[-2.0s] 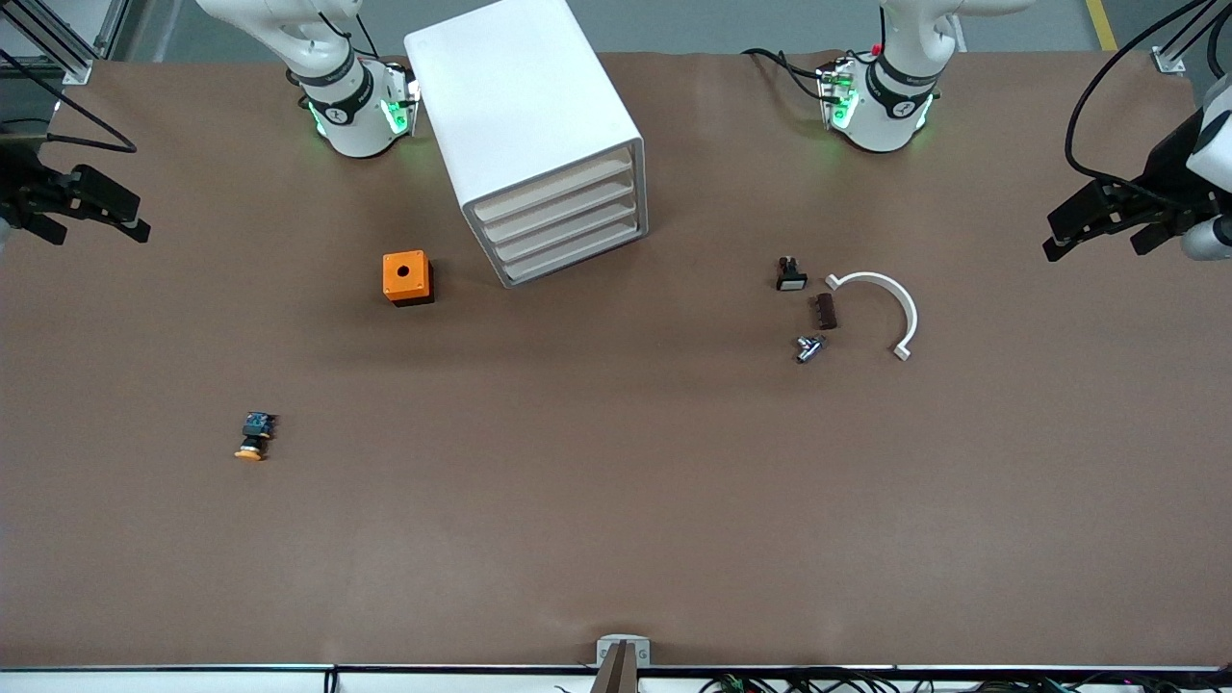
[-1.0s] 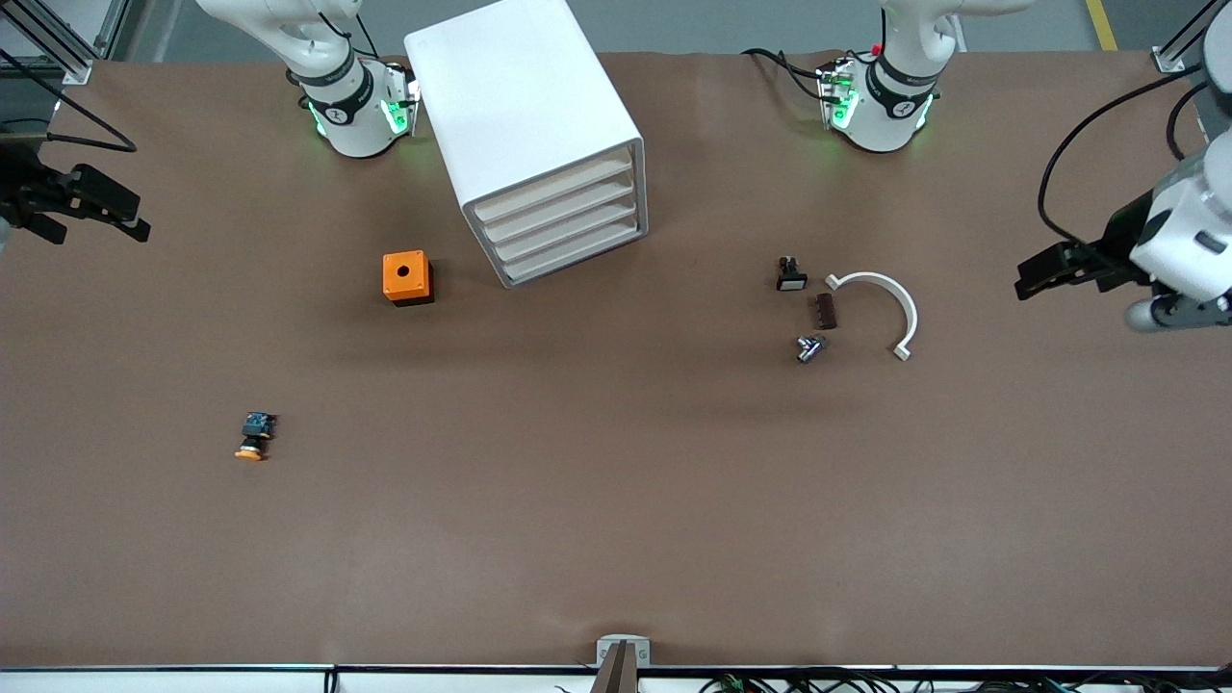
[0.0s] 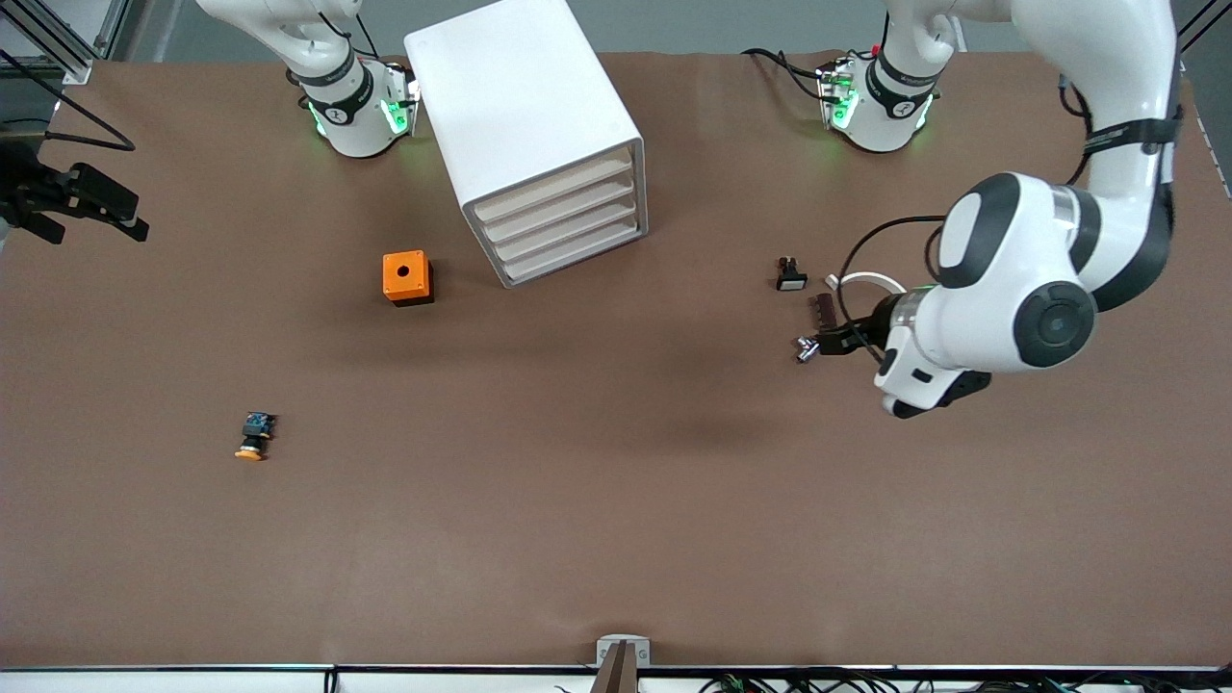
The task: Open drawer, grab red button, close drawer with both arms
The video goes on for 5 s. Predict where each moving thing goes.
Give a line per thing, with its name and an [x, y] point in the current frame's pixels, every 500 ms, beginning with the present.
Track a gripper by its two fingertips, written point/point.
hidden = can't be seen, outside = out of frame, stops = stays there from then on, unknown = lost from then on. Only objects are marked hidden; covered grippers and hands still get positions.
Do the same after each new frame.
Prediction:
white drawer: [527, 129] [527, 129] [527, 129] [527, 129] [527, 129] [527, 129] [527, 129] [527, 129] [529, 134] [552, 185] [568, 221]
red push button: hidden hidden hidden hidden hidden hidden hidden hidden hidden [606, 214] [623, 239]
robot's left gripper: [820, 336]/[875, 314] [713, 329]/[754, 287] [652, 313]/[673, 260] [635, 285]/[641, 237] [630, 245]/[632, 210] [617, 219]/[619, 198] [603, 193]/[604, 176] [606, 181]/[606, 176] [607, 182]/[607, 179] [627, 225]/[627, 221] [646, 255]/[646, 251]
robot's right gripper: [64, 236]/[142, 234] [57, 235]/[136, 233] [56, 235]/[135, 232] [55, 235]/[135, 232] [55, 235]/[135, 232] [55, 234]/[135, 232] [56, 234]/[136, 231] [57, 233]/[137, 231] [98, 270]/[171, 268] [131, 292]/[196, 304] [275, 267]/[329, 300]

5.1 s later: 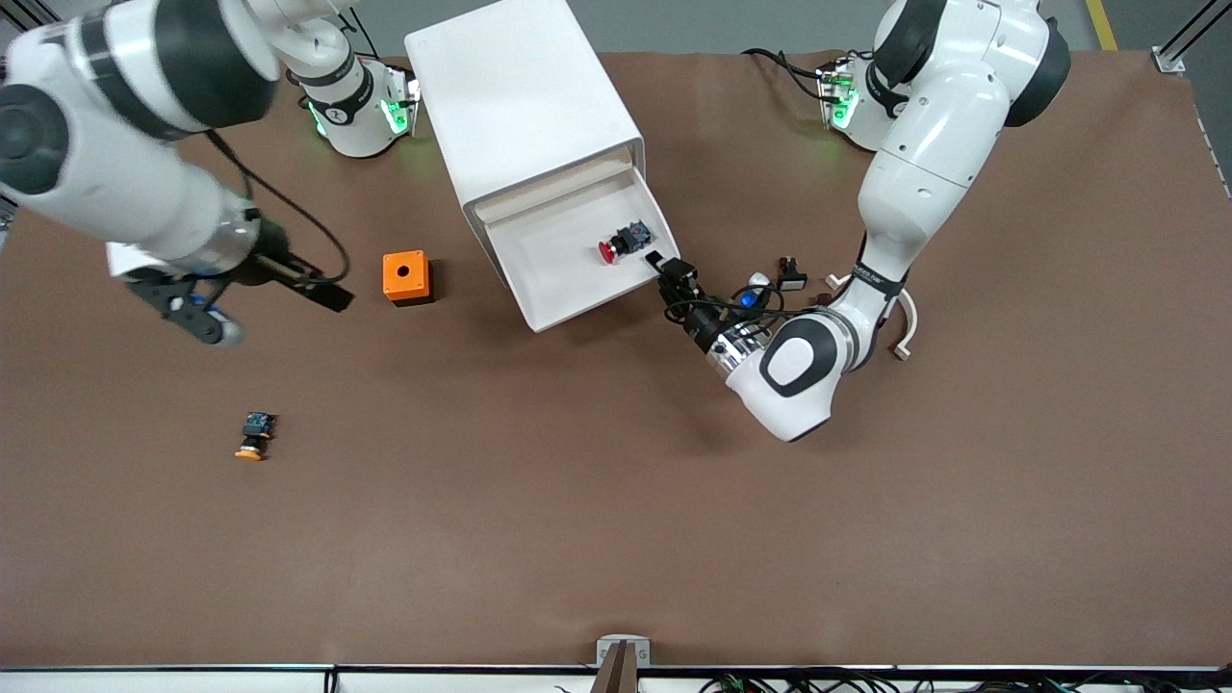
red push button: [626, 243] [627, 250] [628, 254] [628, 255] [629, 258] [609, 273] [554, 309] [499, 346] [411, 397] [363, 415] [333, 429]
robot's left gripper: [648, 258]/[648, 253] [652, 285]/[655, 266] [662, 334]/[681, 288] [686, 375]/[714, 326] [705, 407]/[741, 364] [714, 419]/[759, 382] [681, 422]/[732, 393] [674, 417]/[726, 388] [642, 396]/[692, 370] [614, 365]/[664, 343] [588, 338]/[636, 315]
robot's right gripper: [293, 264]/[346, 299] [466, 237]/[508, 277] [557, 219]/[590, 261] [591, 232]/[619, 273] [609, 247]/[632, 282] [621, 255]/[631, 270] [600, 266]/[612, 282] [487, 338]/[506, 348] [386, 411]/[406, 413] [314, 431]/[333, 430] [324, 441]/[342, 439]

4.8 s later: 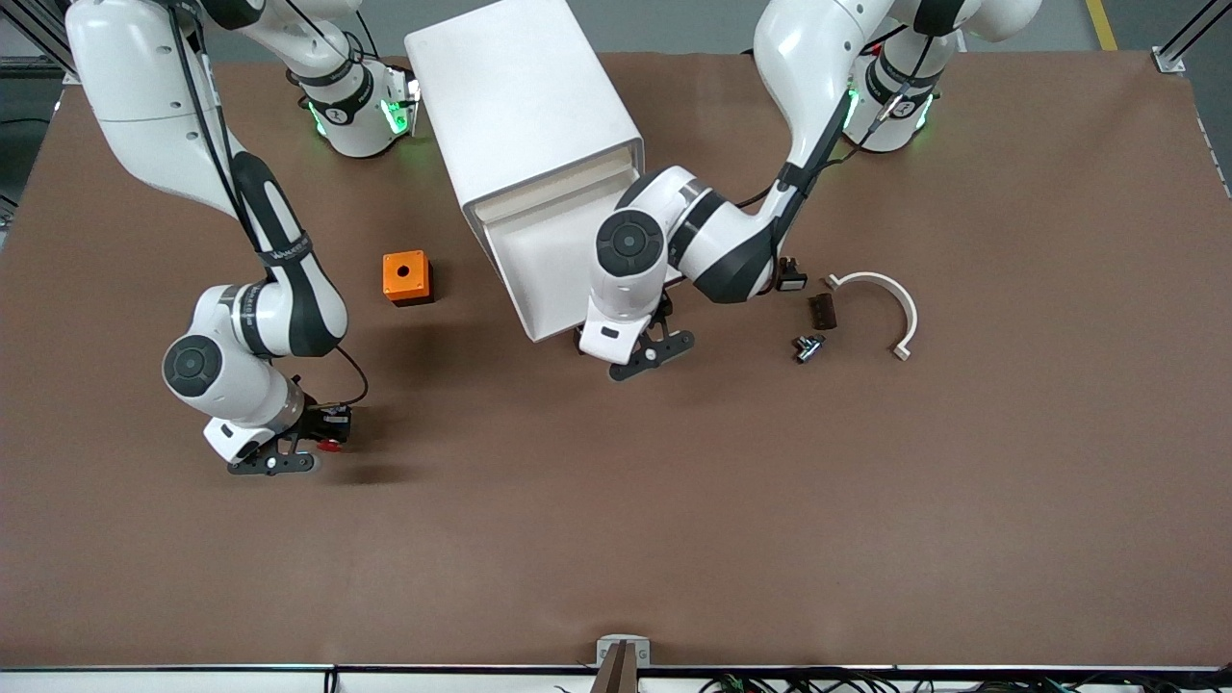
white drawer: [574, 233] [566, 218] [551, 184] [534, 145] [529, 132] stops
robot's left gripper: [597, 347]/[646, 324] [573, 322]/[621, 299] [546, 289]/[593, 267] [530, 262]/[575, 237] [525, 249]/[568, 222] [527, 255]/[570, 227] [587, 298]/[637, 267] [740, 295]/[798, 266] [908, 294]/[969, 275] [983, 307]/[1049, 297] [1017, 314]/[1085, 304]
robot's right gripper: [321, 437]/[339, 436] [313, 446]/[347, 442] [275, 426]/[330, 422] [206, 370]/[270, 369] [123, 314]/[195, 316] [84, 304]/[160, 307] [64, 306]/[141, 306] [55, 283]/[134, 283] [51, 252]/[127, 250] [51, 252]/[127, 250] [57, 231]/[133, 228]

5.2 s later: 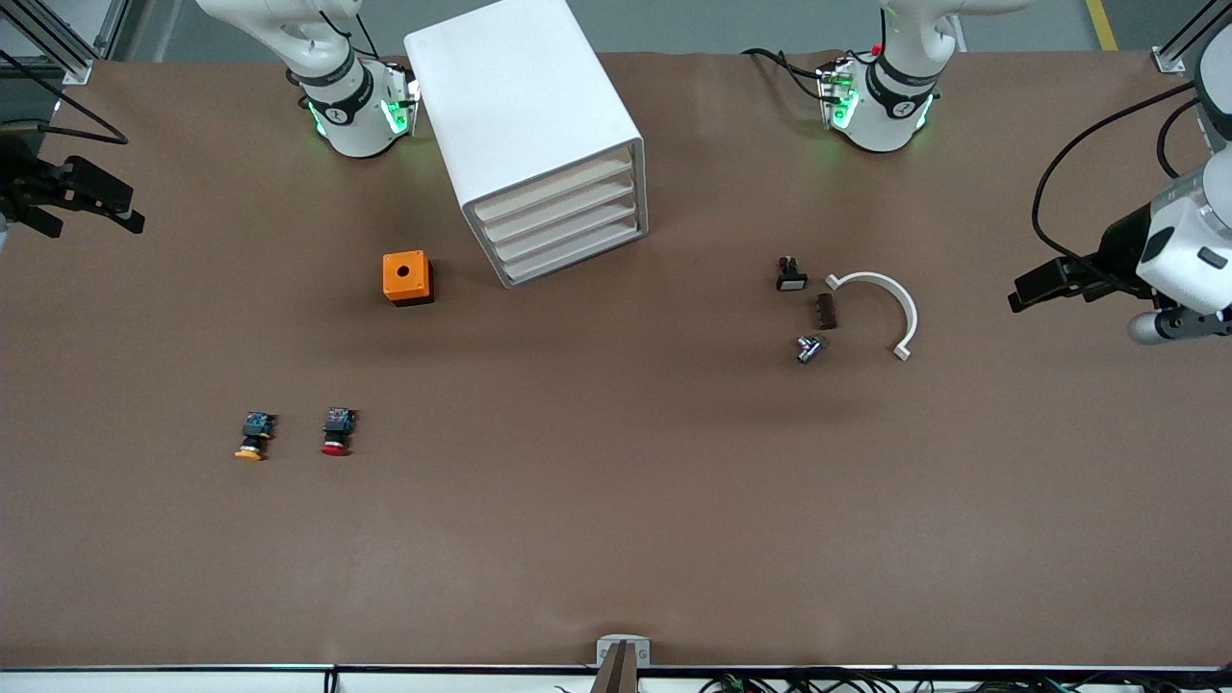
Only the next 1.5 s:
robot's left gripper: [1014, 305]/[1081, 295] [1034, 283]/[1104, 274] [1046, 272]/[1120, 265] [1043, 266]/[1120, 259]

